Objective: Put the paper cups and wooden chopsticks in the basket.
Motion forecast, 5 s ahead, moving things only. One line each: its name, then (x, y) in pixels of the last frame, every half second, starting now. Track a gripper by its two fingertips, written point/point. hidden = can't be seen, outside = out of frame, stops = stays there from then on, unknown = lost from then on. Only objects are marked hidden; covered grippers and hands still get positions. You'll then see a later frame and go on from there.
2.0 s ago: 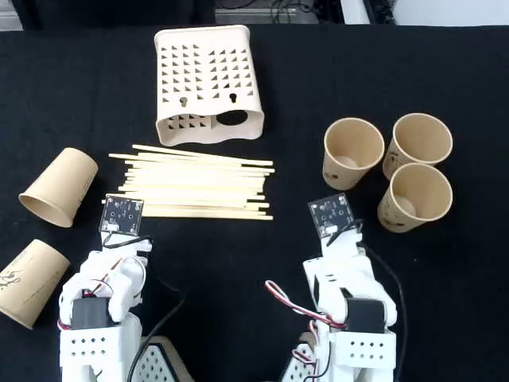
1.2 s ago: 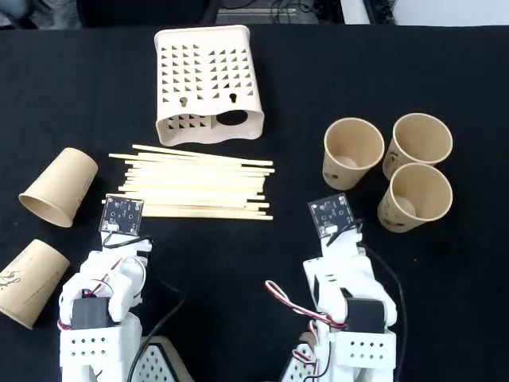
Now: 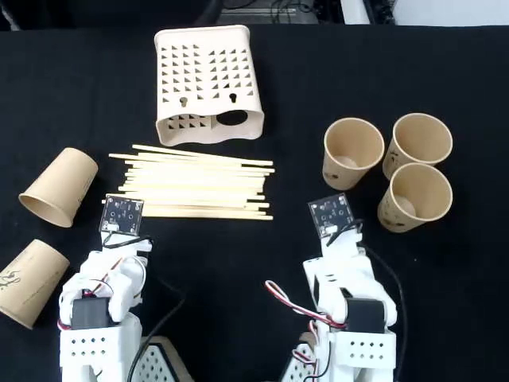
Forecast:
right gripper: (332, 239)/(339, 237) (332, 239)/(339, 237) (332, 239)/(339, 237) (332, 239)/(339, 237) (334, 238)/(342, 236) (342, 224)/(366, 209) (324, 189)/(345, 168) (251, 180)/(264, 161) (225, 183)/(231, 162) (212, 186)/(215, 165) (211, 188)/(212, 166)

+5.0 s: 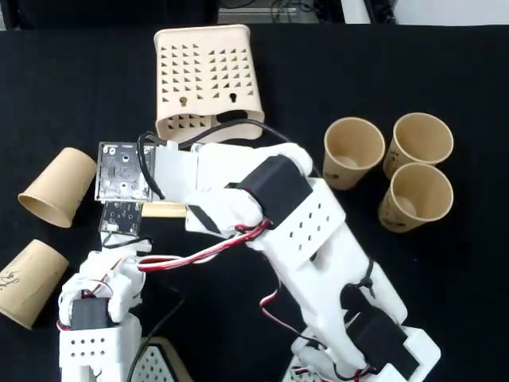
right gripper: (211, 188)/(212, 166) (211, 188)/(212, 166) (211, 188)/(213, 166) (212, 186)/(214, 164) (212, 181)/(216, 159) (213, 176)/(218, 155) (213, 175)/(218, 154) (214, 174)/(219, 153) (222, 149)/(229, 128) stops

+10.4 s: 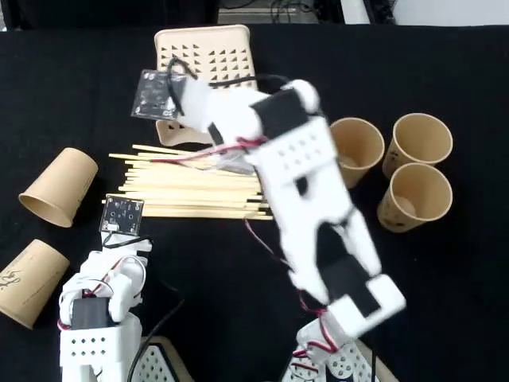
beige perforated plastic basket: (208, 84) (208, 84) (208, 84) (208, 84) (208, 84) (208, 85) (207, 92) (213, 106) (237, 108) (256, 107) (265, 111)
right gripper: (222, 145)/(228, 123) (229, 138)/(238, 117) (236, 131)/(249, 112) (241, 122)/(258, 103) (242, 113)/(257, 91) (242, 112)/(252, 95) (246, 107)/(252, 99) (258, 105)/(264, 99) (282, 97)/(288, 92) (297, 92)/(304, 88) (303, 93)/(310, 90)

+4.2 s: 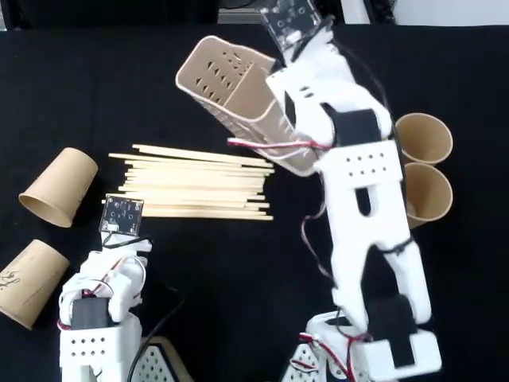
beige perforated plastic basket: (251, 105) (259, 109) (265, 108) (257, 91) (247, 83) (242, 90) (236, 109) (227, 129) (208, 154) (209, 164) (241, 144)
pile of wooden chopsticks: (193, 186) (193, 186) (193, 186) (193, 186) (193, 186) (193, 186) (193, 186) (193, 187) (189, 193) (179, 212) (177, 219)
wooden chopstick: (203, 155) (203, 155) (202, 153) (201, 144) (203, 139) (205, 142) (203, 144) (202, 146) hidden (158, 160) (154, 161)
right gripper: (293, 92)/(300, 88) (300, 92)/(306, 89) (304, 92)/(310, 88) (293, 83)/(299, 79) (280, 77)/(286, 72) (276, 83)/(282, 78) (272, 96)/(277, 90) (265, 111)/(270, 105) (246, 135)/(250, 129) (246, 138)/(250, 132) (276, 121)/(282, 115)

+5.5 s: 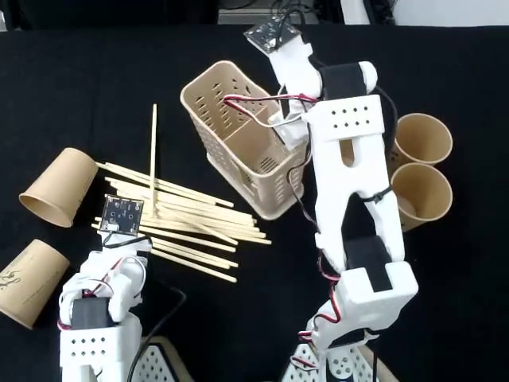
beige perforated plastic basket: (251, 141) (261, 138) stops
left gripper: (127, 244)/(134, 244) (127, 244)/(134, 244) (127, 244)/(134, 244) (127, 244)/(134, 244) (127, 244)/(134, 244) (127, 244)/(134, 244) (109, 241)/(117, 242) (67, 225)/(80, 221) (40, 214)/(49, 198) (37, 206)/(42, 181) (39, 202)/(45, 173)
right gripper: (283, 131)/(292, 123) (292, 114)/(310, 100) (321, 111)/(338, 91) (372, 186)/(398, 167) (402, 227)/(432, 213) (399, 217)/(428, 216) (392, 216)/(419, 224) (387, 212)/(414, 222) (384, 208)/(409, 215) stops

